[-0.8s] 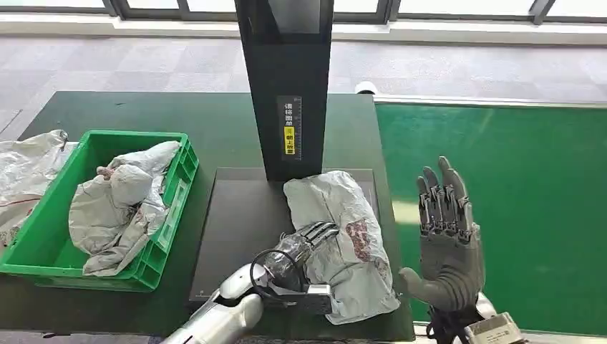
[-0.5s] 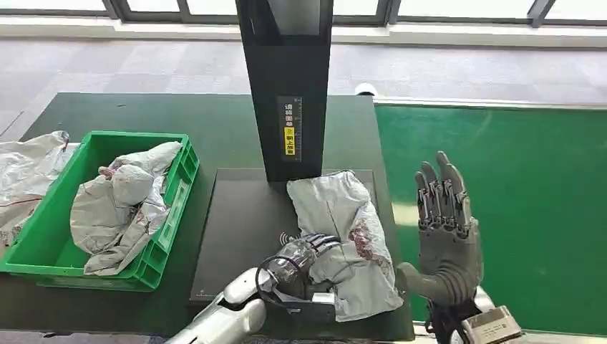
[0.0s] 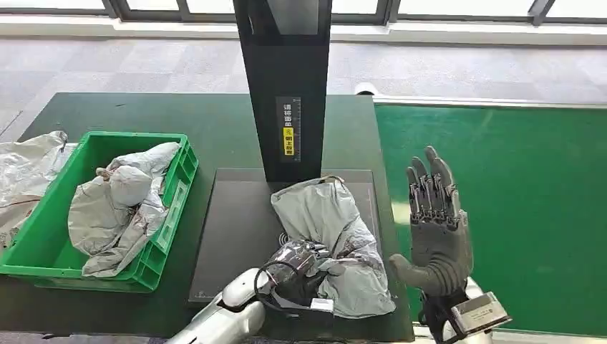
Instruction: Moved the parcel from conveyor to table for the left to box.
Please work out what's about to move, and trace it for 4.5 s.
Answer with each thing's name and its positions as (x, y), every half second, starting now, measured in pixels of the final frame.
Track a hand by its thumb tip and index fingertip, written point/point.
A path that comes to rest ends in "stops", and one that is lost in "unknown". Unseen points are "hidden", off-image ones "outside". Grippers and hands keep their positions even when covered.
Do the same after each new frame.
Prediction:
grey plastic parcel with red stain: (336, 247) (321, 246) (277, 215) (206, 194) (56, 177) (73, 173) (108, 185) (129, 191) (122, 191) (112, 195)
left robot hand: (342, 270)/(330, 253) (337, 267)/(323, 254) (284, 208)/(255, 217) (180, 211)/(150, 199) (55, 218)/(6, 204) (76, 215)/(16, 196) (139, 195)/(103, 190) (169, 187)/(144, 179) (137, 197)/(102, 174) (105, 203)/(64, 184)
right robot hand: (392, 258)/(410, 168) (388, 256)/(407, 168) (389, 264)/(411, 181) (390, 273)/(412, 187) (387, 275)/(410, 187) (386, 276)/(410, 188) (381, 289)/(403, 196) (377, 292)/(396, 200) (374, 280)/(391, 194) (373, 273)/(388, 189)

